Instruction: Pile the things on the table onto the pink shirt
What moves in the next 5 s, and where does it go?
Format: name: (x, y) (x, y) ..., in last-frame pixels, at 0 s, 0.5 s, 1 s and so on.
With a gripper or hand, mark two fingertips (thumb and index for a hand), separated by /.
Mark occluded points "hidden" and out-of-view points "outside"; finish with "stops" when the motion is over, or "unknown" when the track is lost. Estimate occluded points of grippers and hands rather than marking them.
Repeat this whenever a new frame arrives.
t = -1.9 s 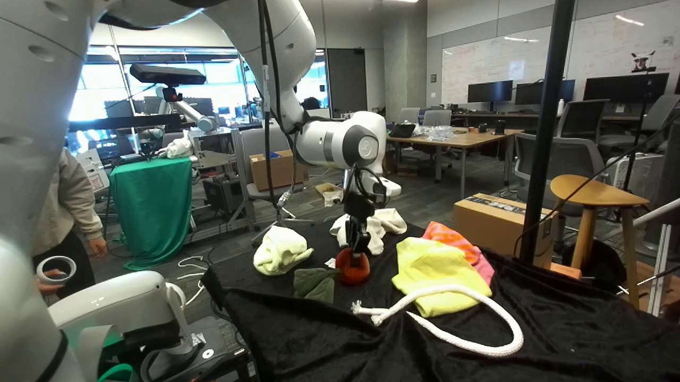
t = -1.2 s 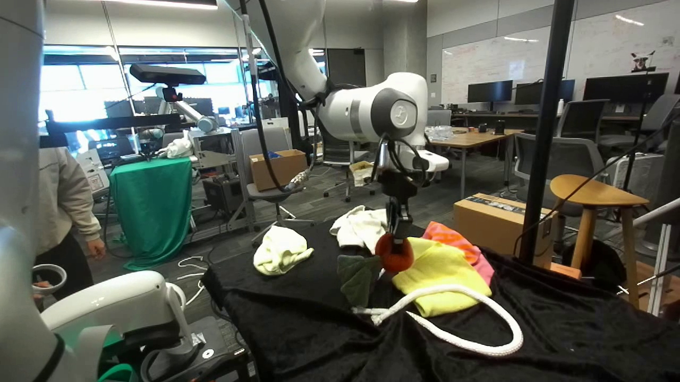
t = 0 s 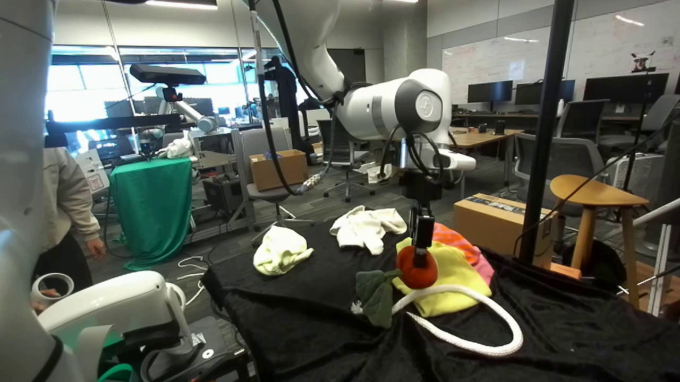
red plush radish with green leaves: (398, 281) (394, 302) stops
hand on the left: (55, 292)/(50, 306) (54, 288)/(49, 302) (68, 253)/(64, 262) (110, 245)/(105, 255) (140, 241)/(136, 252) (146, 244)/(149, 252) (148, 247)/(159, 254) (151, 250)/(169, 255) (148, 259)/(164, 263) (144, 268)/(158, 273) outside
gripper: (421, 266)/(417, 258) (419, 264)/(412, 252) (406, 251)/(399, 240) (366, 216)/(358, 209) (357, 199)/(351, 195) (348, 198)/(341, 195) (339, 200)/(326, 199) (350, 203)/(332, 203) (354, 209)/(335, 206) (358, 219)/(337, 214) (364, 229)/(342, 223)

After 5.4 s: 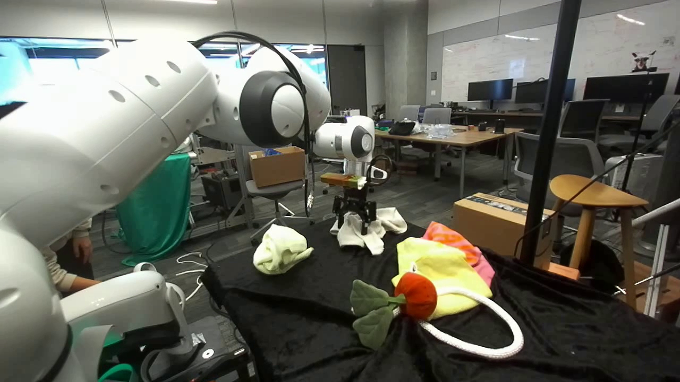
white cloth: (367, 228) (368, 230) (375, 220) (383, 209) (395, 202) (414, 208) (422, 213) (412, 239) (398, 256) (387, 260) (387, 260)
hand on the left: outside outside outside outside (79, 257)/(85, 269) (45, 253)/(42, 266) outside outside outside (56, 249)/(58, 260) (77, 238)/(88, 248)
hand on the right: (74, 254)/(85, 263) (73, 254)/(84, 263) (75, 255)/(85, 264) (76, 256)/(87, 265) (79, 258)/(90, 266) (85, 261)/(95, 270) stops
gripper: (364, 233)/(342, 228) (362, 238)/(345, 234) (360, 238)/(355, 236) (363, 202)/(361, 201) (394, 192)/(391, 191) (410, 196)/(408, 195) (416, 203)/(414, 202) (396, 223)/(394, 222) (392, 232)/(385, 223) (386, 229)/(373, 215) (334, 207)/(320, 193)

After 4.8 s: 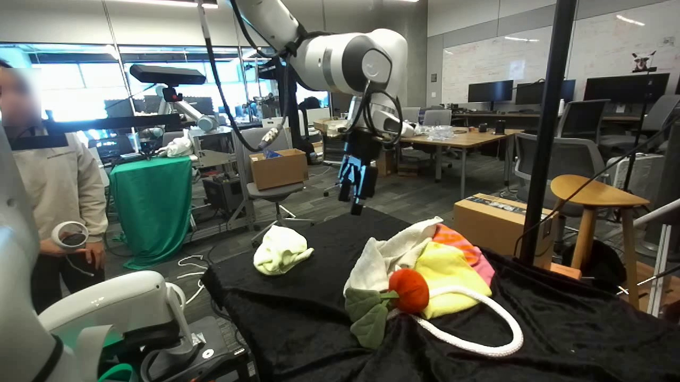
pale green cloth: (280, 251) (280, 251) (280, 251) (280, 251) (280, 251) (280, 252) (280, 252) (281, 253) (287, 248) (327, 231) (373, 212)
hand on the left: (66, 239)/(78, 248) (93, 236)/(104, 247) (99, 241)/(113, 253) (103, 247)/(119, 259) (97, 260)/(111, 271) (90, 263)/(107, 272) (93, 254)/(103, 266) (94, 247)/(103, 260) (91, 243)/(102, 254) (69, 239)/(77, 252) (44, 235)/(47, 251)
gripper: (356, 215)/(343, 202) (306, 207)/(290, 193) (286, 218)/(270, 204) (281, 227)/(265, 212) (295, 240)/(277, 226) (301, 251)/(281, 237) (300, 257)/(280, 243) (293, 252)/(283, 246) (295, 240)/(293, 239) (339, 215)/(337, 214) (383, 192)/(382, 191)

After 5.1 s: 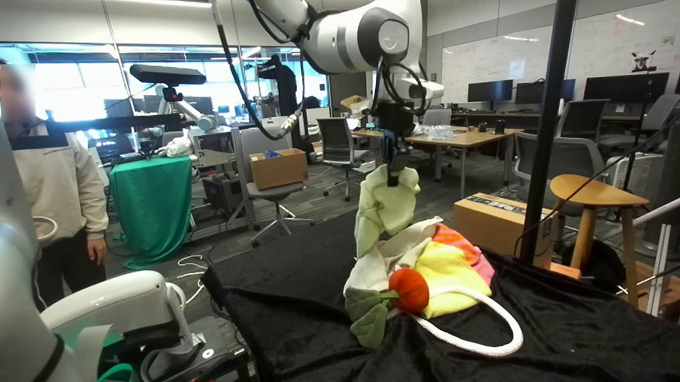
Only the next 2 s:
pale green cloth: (385, 207) (394, 230) (403, 254) stops
gripper: (394, 186)/(392, 185) (408, 188)/(406, 185) (392, 199)/(385, 191) (349, 184)/(335, 179) (295, 150)/(272, 147)

